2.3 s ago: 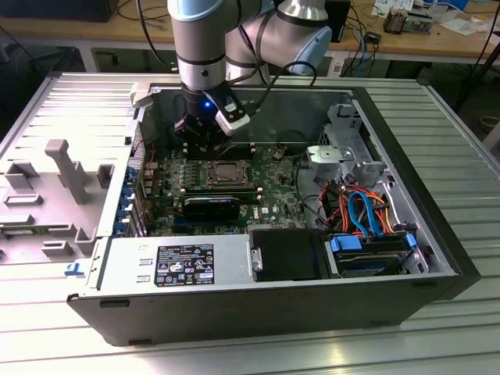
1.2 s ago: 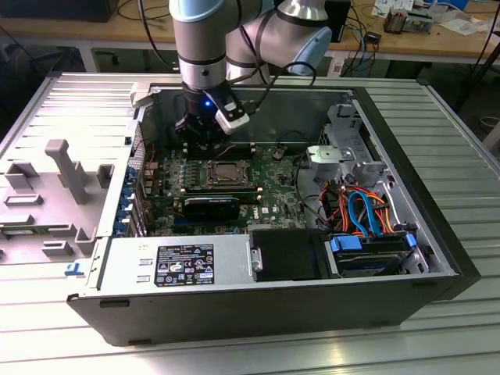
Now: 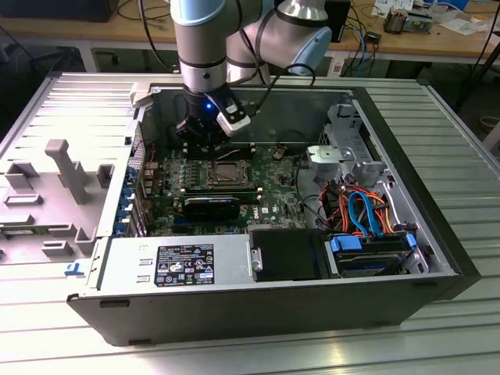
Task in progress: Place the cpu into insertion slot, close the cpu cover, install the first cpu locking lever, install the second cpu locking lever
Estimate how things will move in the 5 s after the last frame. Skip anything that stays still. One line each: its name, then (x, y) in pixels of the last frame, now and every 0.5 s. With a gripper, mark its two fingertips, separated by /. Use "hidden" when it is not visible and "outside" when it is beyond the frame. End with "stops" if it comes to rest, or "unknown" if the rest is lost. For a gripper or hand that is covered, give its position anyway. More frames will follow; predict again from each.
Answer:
gripper: (212, 158)/(212, 158) (214, 159)/(214, 159) (220, 160)/(220, 160) (229, 160)/(229, 160) (233, 160)/(232, 160) (233, 158)/(233, 158) (233, 154)/(233, 154) (233, 152)/(233, 152) (234, 155)/(233, 155) (234, 161)/(234, 161) (235, 166)/(234, 166)

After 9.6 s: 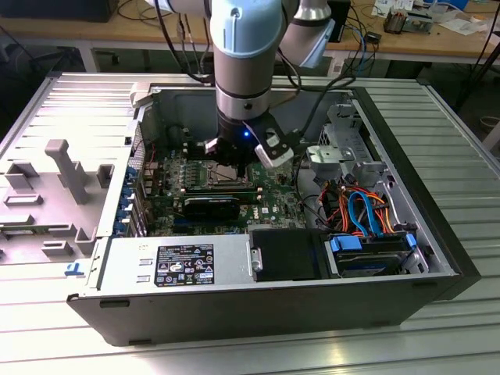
gripper: (241, 173)/(240, 173) (240, 175)/(240, 175) (239, 175)/(238, 175) (235, 176)/(235, 176) (233, 177)/(233, 177) (230, 179)/(230, 179) (223, 180)/(223, 180) (217, 182)/(217, 182) (212, 183)/(212, 183) (206, 184)/(206, 184) (204, 185)/(204, 185)

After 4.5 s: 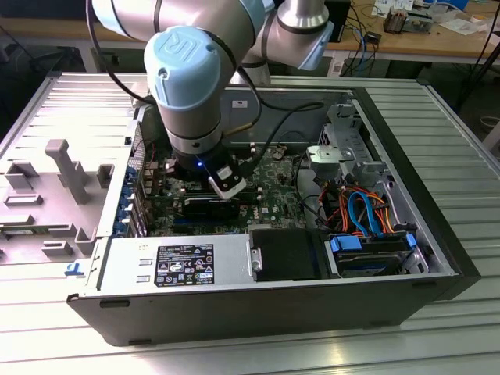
gripper: (206, 184)/(206, 184) (204, 185)/(204, 185) (204, 185)/(203, 185) (203, 183)/(203, 183) (203, 180)/(203, 180) (205, 179)/(205, 179) (205, 176)/(205, 176) (205, 171)/(205, 171) (205, 163)/(204, 163) (207, 161)/(207, 161) (210, 164)/(210, 164)

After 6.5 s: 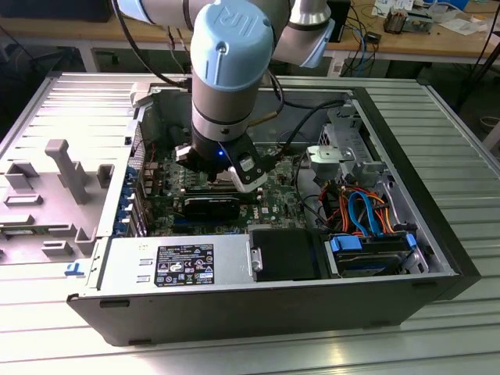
gripper: (212, 176)/(212, 176) (209, 177)/(208, 177) (207, 179)/(207, 179) (207, 183)/(207, 183) stops

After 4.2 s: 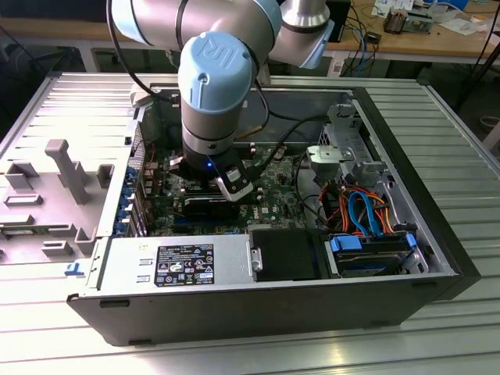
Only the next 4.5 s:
gripper: (205, 183)/(204, 183) (204, 182)/(204, 182) (204, 183)/(204, 183) (204, 183)/(203, 183) (206, 179)/(205, 179) (210, 179)/(210, 179) (214, 180)/(214, 180) (217, 180)/(217, 180) (221, 177)/(221, 177) (224, 175)/(224, 175)

